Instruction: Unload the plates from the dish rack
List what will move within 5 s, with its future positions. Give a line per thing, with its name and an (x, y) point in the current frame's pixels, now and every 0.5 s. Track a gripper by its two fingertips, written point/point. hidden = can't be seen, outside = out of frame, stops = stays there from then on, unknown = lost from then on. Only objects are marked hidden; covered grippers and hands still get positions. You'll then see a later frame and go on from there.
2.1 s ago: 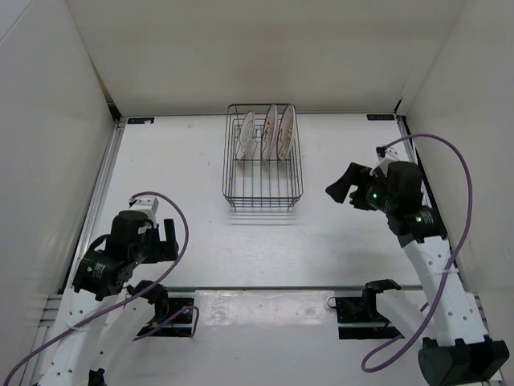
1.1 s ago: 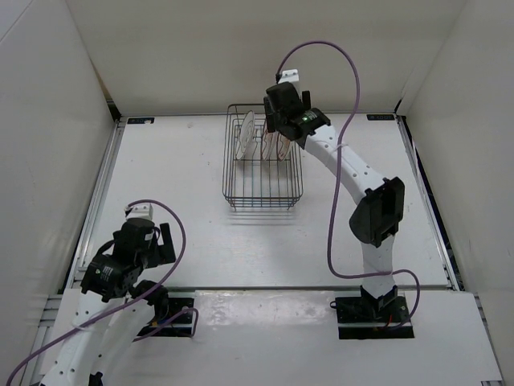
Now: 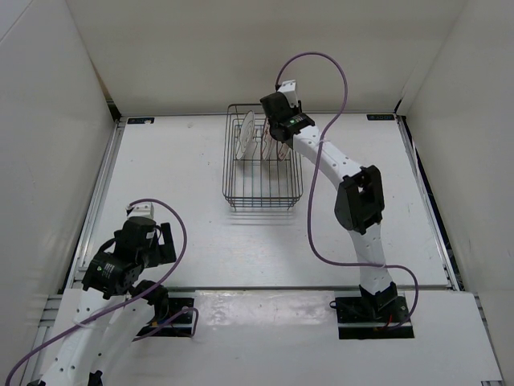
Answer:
orange sunburst plate: (286, 132) (287, 132) (290, 110) (368, 118) (356, 183) (351, 187) (347, 189) stops
orange sunburst plate: (269, 132) (271, 132) (271, 132) (271, 132) (271, 132) (271, 132) (271, 132) (271, 132) (271, 132) (271, 132) (265, 118)
robot's right gripper: (294, 126)/(302, 125) (298, 125)/(298, 125) (301, 106)/(301, 106) (384, 123)/(384, 123) (376, 187)/(376, 187) (366, 202)/(371, 209) (372, 163)/(382, 176) (290, 113)/(310, 113) (271, 134)/(289, 129) (278, 127)/(284, 126) (273, 114)/(273, 114)

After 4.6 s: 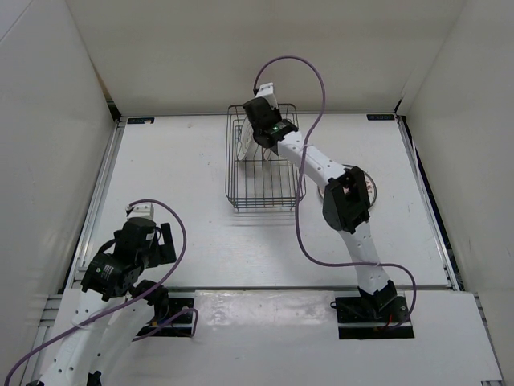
orange sunburst plate: (271, 132) (264, 115) (356, 111) (362, 158) (346, 190) (343, 190) stops
robot's left gripper: (141, 254)/(171, 250) (141, 254)/(171, 250) (141, 254)/(171, 250) (140, 255)/(170, 251) (140, 255)/(170, 251) (140, 255)/(170, 251) (145, 243)/(175, 240) (220, 144)/(236, 145) (246, 147)/(265, 152) (249, 139)/(269, 146) (245, 135)/(259, 140)
robot's right gripper: (278, 125)/(281, 125) (272, 107)/(272, 107) (352, 93)/(352, 93) (376, 191)/(376, 191) (366, 194)/(366, 195) (357, 190)/(370, 209) (367, 198)/(386, 217) (348, 241)/(368, 257) (348, 244)/(367, 259) (351, 243)/(372, 253) (350, 244)/(372, 253)

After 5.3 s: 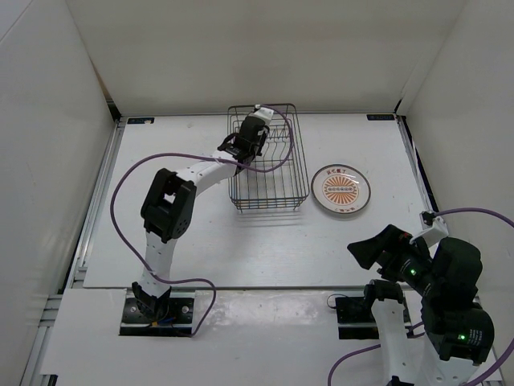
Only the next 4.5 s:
white plate with dark line pattern: hidden hidden (250, 98) (157, 166) (156, 182) (159, 188) (161, 194) stops
robot's left gripper: (252, 140)/(255, 141) (254, 138)/(256, 138) (251, 111)/(253, 112) (161, 171)/(162, 170) (163, 185)/(169, 183) (165, 193)/(187, 187) (172, 168)/(198, 162) (163, 201)/(191, 203) (162, 247)/(189, 254) (162, 244)/(188, 252)
robot's right gripper: (350, 245)/(373, 253) (350, 247)/(372, 255) (350, 248)/(372, 256) (347, 250)/(369, 257) (346, 249)/(367, 255) (345, 249)/(367, 255) (350, 231)/(373, 242) (346, 218)/(366, 230) (353, 216)/(376, 228) (358, 218)/(383, 228)

